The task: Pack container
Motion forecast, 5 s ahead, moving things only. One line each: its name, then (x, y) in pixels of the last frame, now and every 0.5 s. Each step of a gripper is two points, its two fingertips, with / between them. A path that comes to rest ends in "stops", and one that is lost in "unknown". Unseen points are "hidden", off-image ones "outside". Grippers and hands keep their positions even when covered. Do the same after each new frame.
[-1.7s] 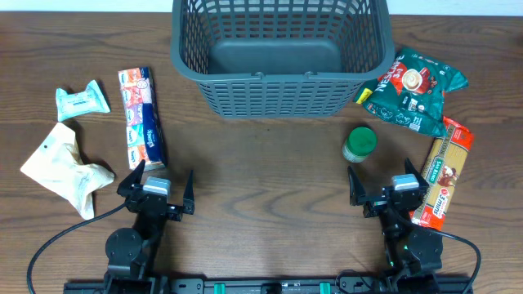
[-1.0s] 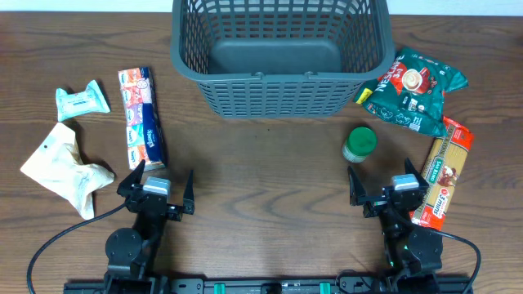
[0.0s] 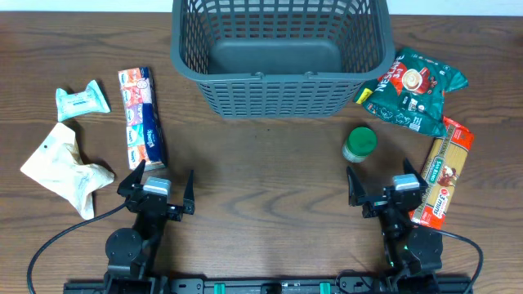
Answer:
green Nescafe coffee bag: (411, 91) (411, 91) (411, 91) (411, 91) (410, 91) (409, 90) (406, 88) (399, 87) (427, 78) (428, 30) (337, 17)
robot's left gripper: (146, 161)/(191, 171) (137, 163)/(181, 165) (102, 123)/(153, 116) (106, 109)/(155, 104) (106, 109)/(156, 104) (106, 109)/(156, 104) (106, 109)/(156, 104) (106, 109)/(156, 104) (106, 109)/(156, 104) (107, 116)/(156, 110) (107, 116)/(156, 110)
robot's right gripper: (355, 168)/(398, 161) (378, 151)/(421, 154) (417, 92)/(461, 103) (462, 39)/(501, 58) (432, 82)/(459, 101) (413, 90)/(435, 107) (414, 92)/(420, 97) (411, 93)/(411, 93) (443, 81)/(443, 81) outside outside

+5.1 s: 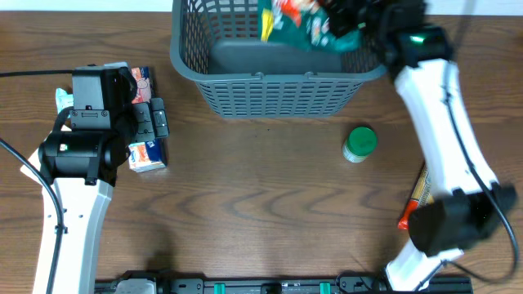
green Nescafe coffee bag: (307, 20) (300, 34) (293, 47) (289, 56) stops
orange spaghetti packet: (437, 177) (437, 177) (437, 177) (437, 177) (437, 177) (437, 177) (437, 177) (439, 177) (446, 158) (456, 112) (449, 45)
robot's right gripper: outside (296, 53)/(297, 52) (286, 55)/(309, 44) (381, 1)/(431, 7) (473, 50)/(517, 79) (474, 138)/(516, 170) (440, 168)/(477, 191) (424, 177)/(457, 199) (443, 176)/(448, 179) (440, 149)/(441, 150) (436, 14)/(437, 14)

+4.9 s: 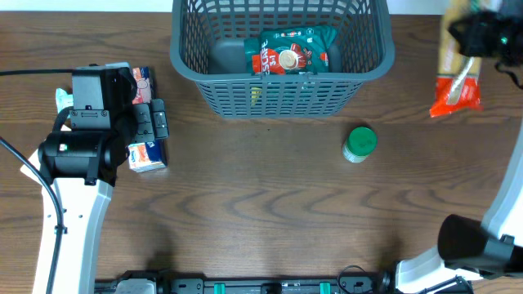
orange spaghetti packet: (460, 47) (379, 30) (316, 25) (299, 50) (283, 75) (274, 88) stops
Kleenex tissue multipack: (142, 119) (142, 119) (142, 119) (142, 119) (142, 119) (142, 119) (142, 119) (142, 119) (142, 119) (144, 120) (131, 80)
robot's left gripper: (107, 115)/(156, 111) (107, 119)/(156, 115) (107, 119)/(157, 115) (107, 119)/(157, 115) (107, 119)/(157, 115) (106, 119)/(156, 115) (57, 81)/(113, 69) (95, 92)/(138, 83) (127, 116)/(163, 110) (140, 126)/(158, 123) (138, 118)/(145, 116)
robot's right gripper: (454, 21)/(455, 21) outside (286, 17)/(287, 16) (281, 68)/(281, 68) (278, 87)/(286, 60) (298, 1)/outside (479, 18)/outside (471, 47)/(513, 65) (466, 51)/(507, 70) stops

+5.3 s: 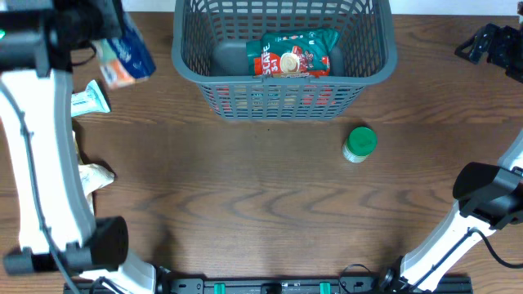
Kleenex tissue multipack: (117, 41) hidden (279, 28) (274, 34) (263, 46) (261, 49) stops
robot's left gripper: (105, 1)/(116, 0) outside (264, 4)/(265, 13) (264, 7)/(274, 47) outside (22, 16)/outside (76, 74)/(67, 30) (91, 99)/(81, 64) (86, 114)/(75, 82) (88, 119)/(82, 103) (87, 118)/(87, 115)
robot's right gripper: (465, 53)/(507, 71) (463, 57)/(505, 74) (462, 58)/(504, 76) (461, 61)/(502, 79) (461, 62)/(502, 80) (460, 62)/(502, 80) (454, 60)/(495, 77) stops

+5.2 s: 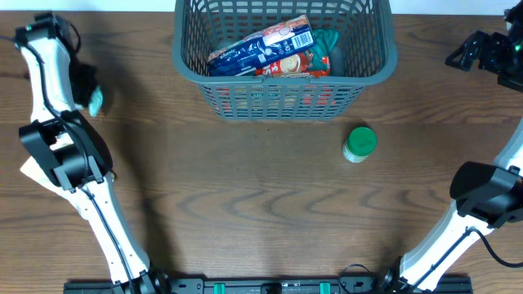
small light teal wipes packet: (78, 100) (131, 66) (201, 42) (238, 32) (230, 36) stops
cream white pouch: (66, 170) (66, 170) (66, 170) (66, 170) (66, 170) (66, 170) (66, 170) (66, 170) (66, 170) (68, 167) (62, 145)
robot's left gripper: (86, 99)/(88, 97) outside outside (228, 8)/(252, 41) outside outside/(45, 65) outside/(39, 129) (49, 194)/(84, 161) (64, 188)/(95, 160) (70, 183)/(97, 157) (75, 167)/(80, 162)
robot's right gripper: (455, 63)/(497, 79) (455, 63)/(497, 79) (455, 63)/(497, 79) (453, 62)/(495, 79) (453, 62)/(495, 79) (453, 62)/(494, 79) (453, 62)/(494, 79) (453, 62)/(494, 79) (445, 61)/(486, 76) (439, 60)/(481, 74) (439, 60)/(481, 74)

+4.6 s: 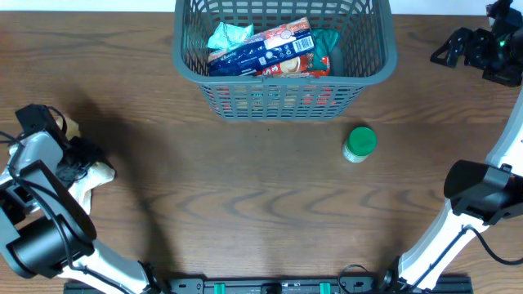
cream white pouch: (69, 166) (60, 140) (116, 64) hidden (255, 31) (252, 31) (249, 30) stops
robot's left gripper: (74, 177)/(92, 160) (71, 159)/(76, 154) (101, 21)/(109, 19) outside (240, 16)/(250, 30) (215, 2)/(245, 36) (26, 59)/(90, 58) (52, 125)/(97, 112) (59, 130)/(103, 117) stops
robot's right gripper: (439, 60)/(481, 74) (439, 60)/(481, 74) (439, 60)/(481, 74) (438, 60)/(479, 73) (436, 59)/(477, 72) (441, 49)/(482, 61) (467, 37)/(517, 54) (405, 99)/(457, 106) (370, 141)/(414, 146) (354, 128)/(394, 131) (348, 130)/(385, 133)

